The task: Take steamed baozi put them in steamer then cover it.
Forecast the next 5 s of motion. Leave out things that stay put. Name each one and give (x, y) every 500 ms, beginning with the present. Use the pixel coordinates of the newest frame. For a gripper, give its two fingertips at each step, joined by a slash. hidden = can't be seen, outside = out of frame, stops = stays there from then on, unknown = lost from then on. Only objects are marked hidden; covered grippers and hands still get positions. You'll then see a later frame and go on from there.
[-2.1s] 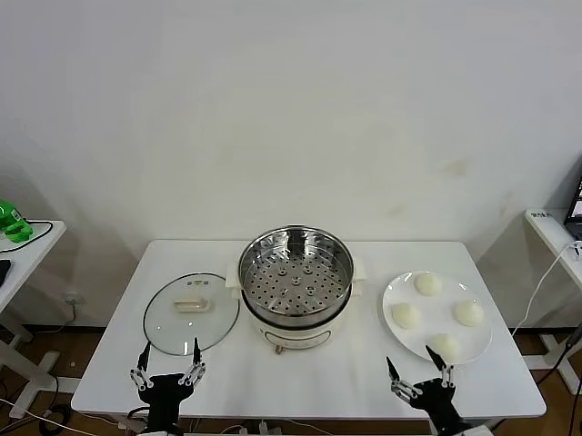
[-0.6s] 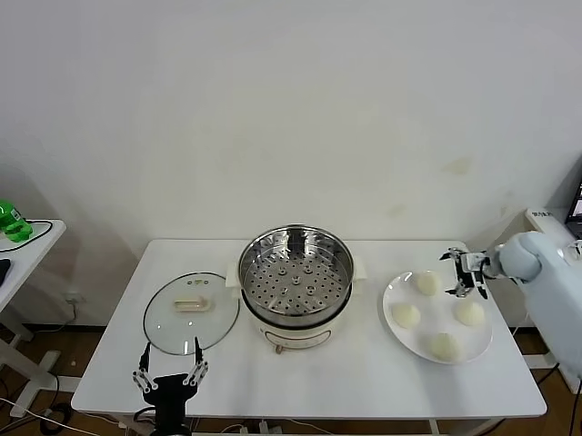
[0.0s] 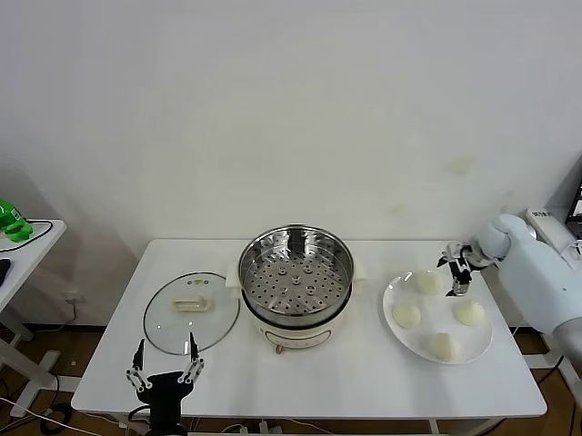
white baozi: (428, 283) (428, 283) (428, 283) (431, 280) (431, 263) (408, 220) (342, 203) (303, 237) (299, 245) (295, 251) (294, 251)
robot's right gripper: (436, 271)/(443, 299) (430, 273)/(436, 299) (427, 275)/(431, 295) (431, 278)/(434, 293) (432, 247)/(435, 263) (395, 201)/(401, 219) (323, 203)/(335, 219) (295, 236)/(311, 247) (288, 247)/(306, 255) stops

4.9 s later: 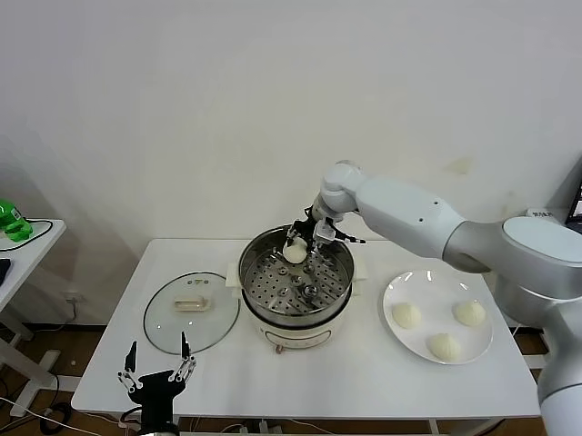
white baozi: (406, 315) (406, 315) (406, 315) (406, 315) (406, 315) (406, 315) (406, 315) (406, 315) (407, 310) (407, 280) (380, 234)
robot's left gripper: (135, 344)/(182, 335) (137, 345)/(184, 336) (139, 346)/(186, 338) (143, 339)/(190, 334) (151, 337)/(199, 332) (150, 337)/(198, 331) (148, 339)/(195, 334) (148, 340)/(195, 334) (145, 340)/(194, 334) (150, 339)/(198, 333) (151, 336)/(199, 331)
robot's right gripper: (288, 250)/(305, 257) (283, 247)/(310, 258) (293, 224)/(322, 241) (382, 224)/(405, 250) (418, 271)/(435, 302) (416, 293)/(428, 324) (404, 300)/(414, 330) (403, 306)/(410, 330) (404, 306)/(409, 325) (406, 269)/(410, 289) (374, 216)/(377, 239)

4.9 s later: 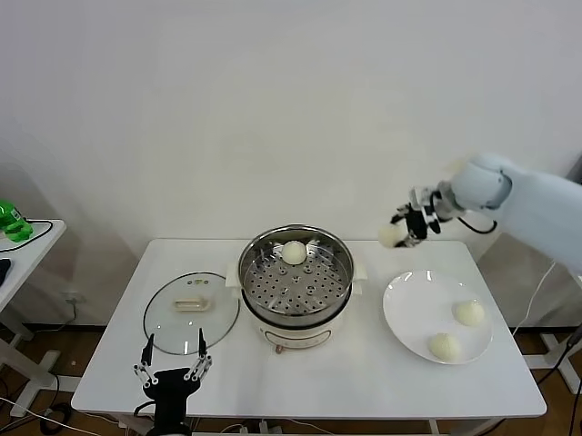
white baozi: (392, 235) (334, 227) (288, 246) (267, 265) (264, 272) stops
robot's left gripper: (152, 337)/(200, 332) (147, 331)/(195, 325) (139, 325)/(187, 317) (134, 322)/(183, 315) (132, 321)/(182, 314) (132, 320)/(182, 313) (135, 323)/(184, 315) (138, 328)/(187, 322) (145, 336)/(194, 331) (147, 344)/(196, 338) (143, 346)/(192, 340)
robot's right gripper: (384, 222)/(388, 244) (328, 217)/(331, 239) (282, 241)/(285, 263) (264, 261)/(266, 282) (265, 267)/(267, 287) (267, 266)/(269, 289) (277, 249)/(280, 281) (332, 214)/(341, 247) (414, 259)/(430, 291) (444, 312)/(461, 345) (446, 333)/(462, 366)

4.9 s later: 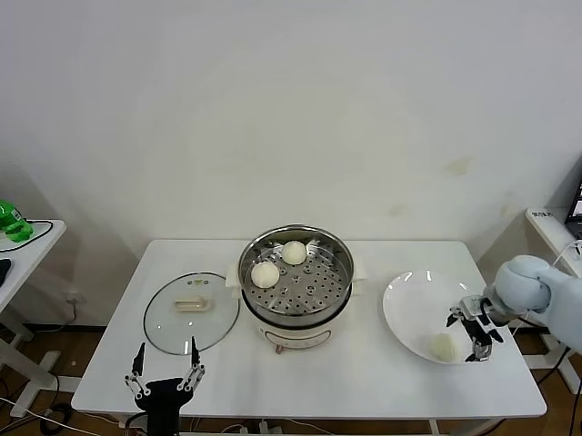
white baozi: (444, 346) (444, 346) (445, 348) (448, 352) (451, 356) (452, 357) (449, 356) (449, 355) (451, 351) (444, 316) (405, 258)
robot's right gripper: (447, 330)/(463, 363) (442, 335)/(455, 366) (443, 341)/(453, 364) (448, 347)/(456, 368) (451, 352)/(460, 374) (451, 350)/(465, 384) (446, 342)/(459, 376) (446, 342)/(456, 369) (448, 347)/(455, 366) (443, 314)/(448, 332) (405, 238)/(410, 256)

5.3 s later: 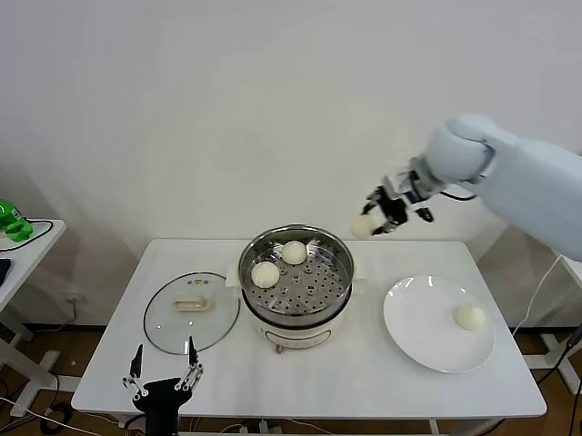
white baozi: (365, 225) (323, 249) (301, 278) (296, 292) (293, 299) stops
robot's left gripper: (141, 347)/(190, 340) (132, 351)/(182, 341) (129, 353)/(180, 343) (131, 349)/(180, 340) (131, 348)/(180, 338) (131, 347)/(181, 338) (134, 338)/(184, 331) (144, 334)/(194, 329) (141, 341)/(192, 335) stops
robot's right gripper: (358, 219)/(368, 237) (306, 249)/(322, 263) (295, 278)/(312, 287) (288, 293)/(307, 299) (283, 297)/(307, 305) (285, 261)/(317, 276) (362, 215)/(387, 239) (446, 255)/(463, 286) (467, 286)/(479, 317) (469, 299)/(478, 330) (462, 305)/(471, 333)

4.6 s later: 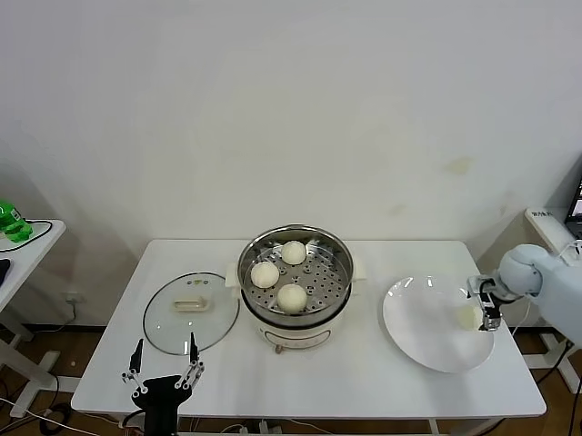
white baozi: (470, 317) (470, 311) (470, 306) (457, 282) (405, 245) (342, 243) (318, 262) (320, 271) stops
robot's left gripper: (141, 342)/(191, 336) (140, 343)/(190, 337) (139, 342)/(190, 336) (139, 337)/(190, 332) (148, 336)/(198, 331) (146, 330)/(195, 325) (143, 328)/(193, 323) (141, 328)/(191, 323) (140, 328)/(190, 323) (139, 329)/(190, 323) (137, 331)/(186, 326)
robot's right gripper: (467, 301)/(477, 331) (462, 306)/(470, 333) (465, 309)/(470, 327) (460, 275)/(464, 292) (399, 233)/(403, 253) (330, 235)/(333, 256) (317, 259)/(318, 278) (317, 268)/(319, 287) (319, 270)/(321, 288) (322, 259)/(325, 291) (319, 232)/(319, 266)

